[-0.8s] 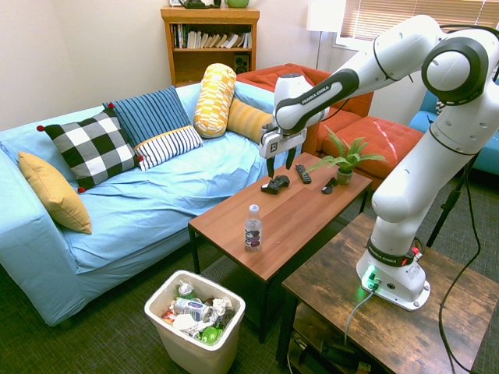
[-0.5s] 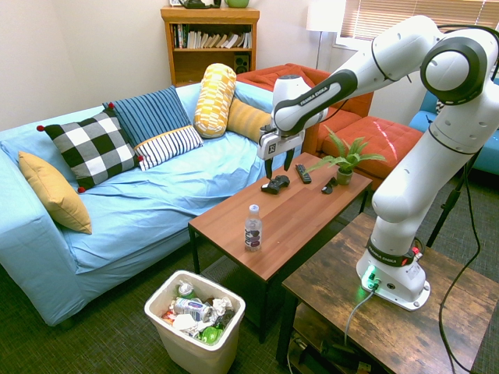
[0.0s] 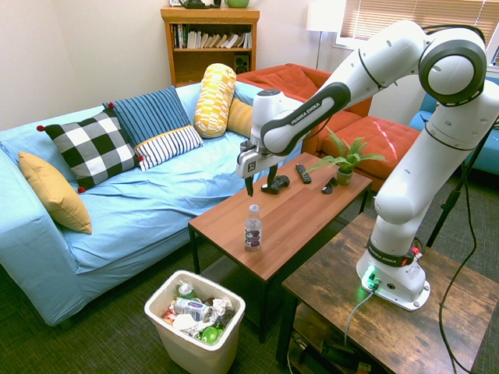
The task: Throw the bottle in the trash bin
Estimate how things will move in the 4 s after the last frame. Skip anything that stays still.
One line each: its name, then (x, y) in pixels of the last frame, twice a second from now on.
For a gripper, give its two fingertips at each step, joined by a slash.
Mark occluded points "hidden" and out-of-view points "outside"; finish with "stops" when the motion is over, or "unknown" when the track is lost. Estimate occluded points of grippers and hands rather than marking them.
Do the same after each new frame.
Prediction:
clear plastic bottle: (253, 230) (253, 230) (253, 230) (253, 230) (242, 224) (229, 221) (199, 263) (199, 273) (195, 280)
robot gripper: (250, 196)/(269, 188) (249, 215)/(268, 205) (245, 221)/(264, 210) (246, 219)/(260, 212) (237, 213)/(249, 207) (225, 210)/(235, 204) (193, 255)/(201, 246) (191, 267)/(200, 257) (189, 264)/(205, 247)

